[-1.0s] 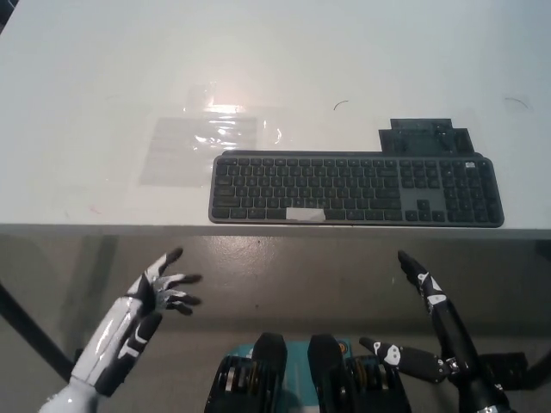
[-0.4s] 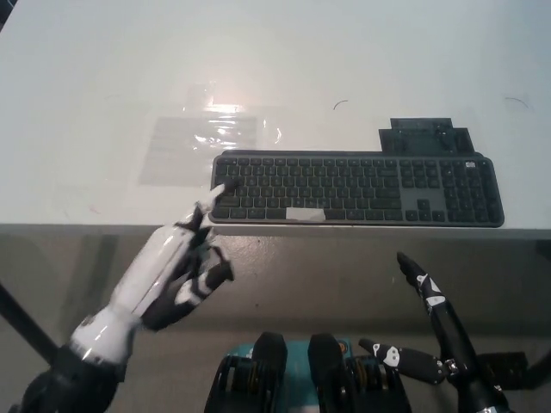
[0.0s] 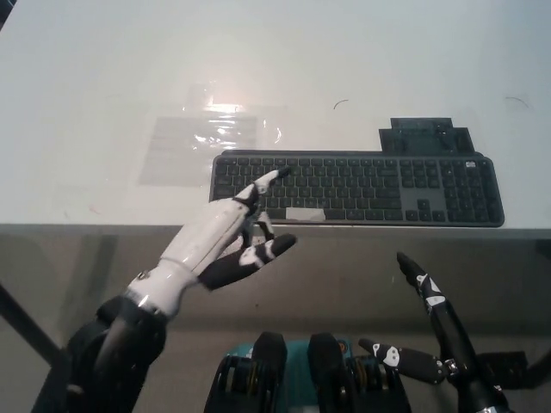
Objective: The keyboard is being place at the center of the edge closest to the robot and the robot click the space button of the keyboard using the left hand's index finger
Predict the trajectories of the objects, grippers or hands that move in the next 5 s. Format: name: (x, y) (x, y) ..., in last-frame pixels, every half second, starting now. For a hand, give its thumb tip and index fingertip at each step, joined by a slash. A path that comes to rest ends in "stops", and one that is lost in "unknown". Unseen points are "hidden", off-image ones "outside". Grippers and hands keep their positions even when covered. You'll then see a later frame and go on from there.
left robot hand: (294, 238)/(288, 170) (313, 229)/(299, 176) (314, 232)/(298, 189) (327, 250)/(312, 208) (326, 247)/(309, 212) (324, 242)/(308, 208) (327, 250)/(311, 210) (353, 284)/(343, 232) (365, 282)/(374, 169) (260, 369)/(290, 241) (188, 403)/(217, 303)
right robot hand: (361, 342)/(399, 255) (361, 342)/(399, 255) (361, 342)/(399, 254) (361, 341)/(399, 253) (361, 340)/(399, 251) (361, 337)/(399, 248) (361, 331)/(399, 243) (361, 332)/(399, 242) (361, 334)/(399, 245) (362, 340)/(399, 252) (362, 346)/(399, 258)

